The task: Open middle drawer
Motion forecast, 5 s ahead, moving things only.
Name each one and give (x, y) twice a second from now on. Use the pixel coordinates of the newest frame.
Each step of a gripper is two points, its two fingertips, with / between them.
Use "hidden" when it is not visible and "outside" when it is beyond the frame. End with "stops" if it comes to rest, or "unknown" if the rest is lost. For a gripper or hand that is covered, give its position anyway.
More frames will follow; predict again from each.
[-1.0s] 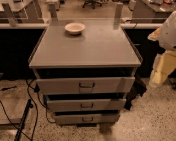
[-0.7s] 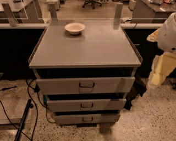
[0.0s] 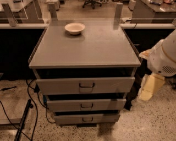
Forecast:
robot gripper: (139, 55)/(141, 101) (131, 72)/(132, 115) (129, 80)/(129, 122) (127, 86)/(127, 127) (123, 95)/(122, 133) (119, 100)/(118, 135) (117, 101)/(117, 135) (115, 101)/(116, 134) (111, 101)/(112, 133) (109, 101)/(109, 131) (108, 99)/(109, 129)

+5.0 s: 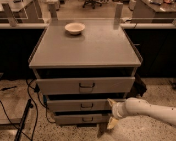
gray drawer with black handle: (87, 101) (87, 101) (87, 101) (87, 101) (87, 101) (87, 101) (87, 101) (87, 103) (87, 104) (87, 106) (87, 109)
robot gripper: (108, 99)/(109, 129) (106, 96)/(108, 125) (106, 95)/(107, 123) (106, 95)/(107, 121) (106, 95)/(107, 120) (106, 95)/(107, 121) (107, 96)/(107, 121) (108, 97)/(108, 122) (109, 99)/(109, 124) (109, 101)/(109, 127) (110, 105)/(111, 130)

